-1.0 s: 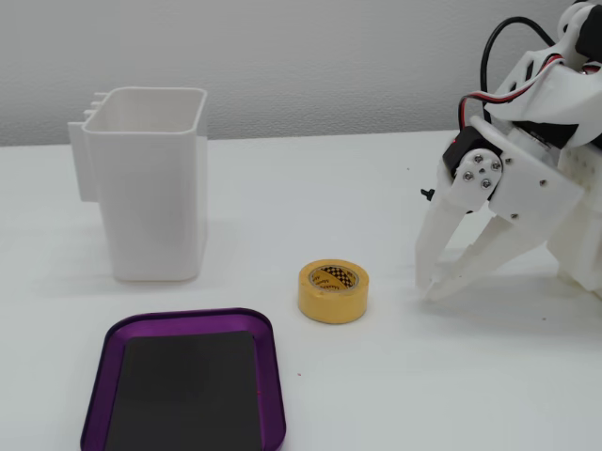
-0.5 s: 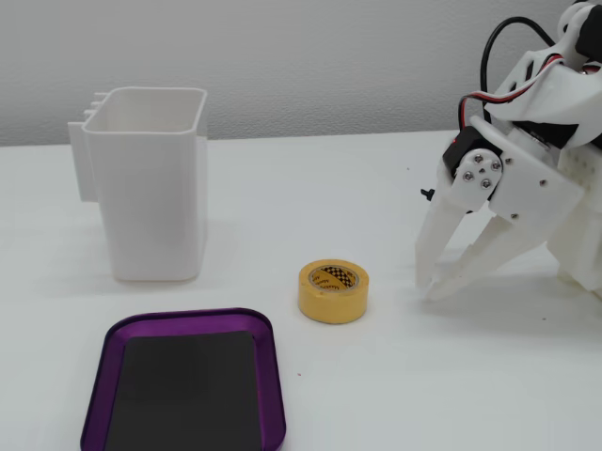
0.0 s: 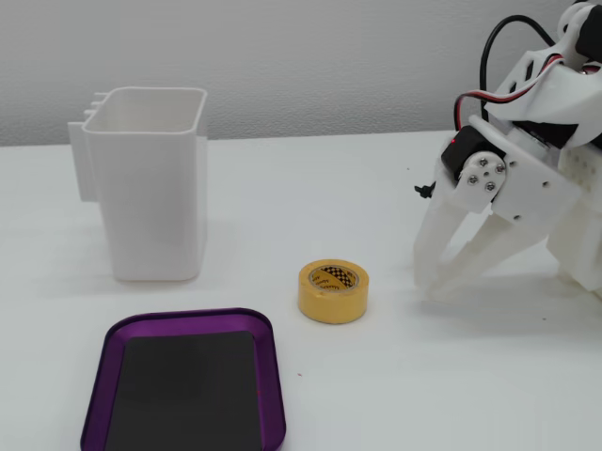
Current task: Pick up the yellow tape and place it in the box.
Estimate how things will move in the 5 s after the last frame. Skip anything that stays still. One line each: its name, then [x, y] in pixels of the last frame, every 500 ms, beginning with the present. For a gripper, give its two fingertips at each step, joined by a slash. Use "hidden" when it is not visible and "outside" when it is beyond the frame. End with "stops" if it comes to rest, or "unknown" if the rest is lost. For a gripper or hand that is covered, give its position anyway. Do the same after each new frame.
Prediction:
yellow tape roll: [333, 291] [333, 291] [335, 292] [341, 293] [348, 291] [357, 286] [360, 286] [368, 286] [375, 284] [396, 274] [296, 235]
white robot gripper: [420, 287]/[429, 299] [368, 245]/[402, 253] [349, 256]/[402, 256] [337, 280]/[393, 278] [333, 282]/[390, 280] [340, 251]/[397, 253] [365, 279]/[417, 278] [377, 279]/[429, 274] [385, 279]/[430, 281] [406, 275]/[431, 284] [310, 236]/[328, 265]

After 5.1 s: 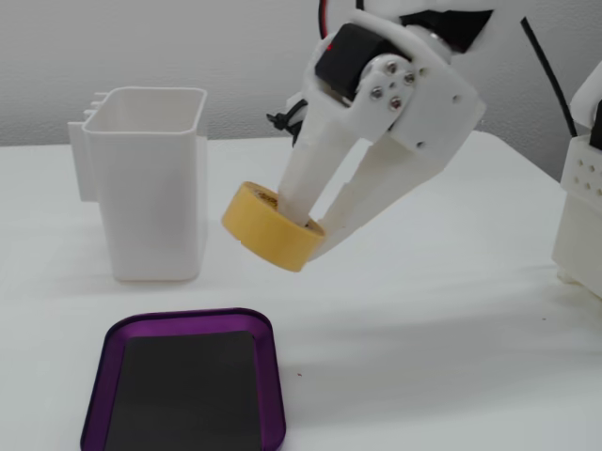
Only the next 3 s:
yellow tape roll: [274, 226] [198, 353] [160, 408] stops
white robot gripper: [289, 228]/[306, 261] [215, 357]/[241, 372] [217, 308]/[269, 315] [313, 107]/[363, 138] [398, 215]/[429, 244] [413, 262]/[435, 279] [428, 309]/[440, 315]

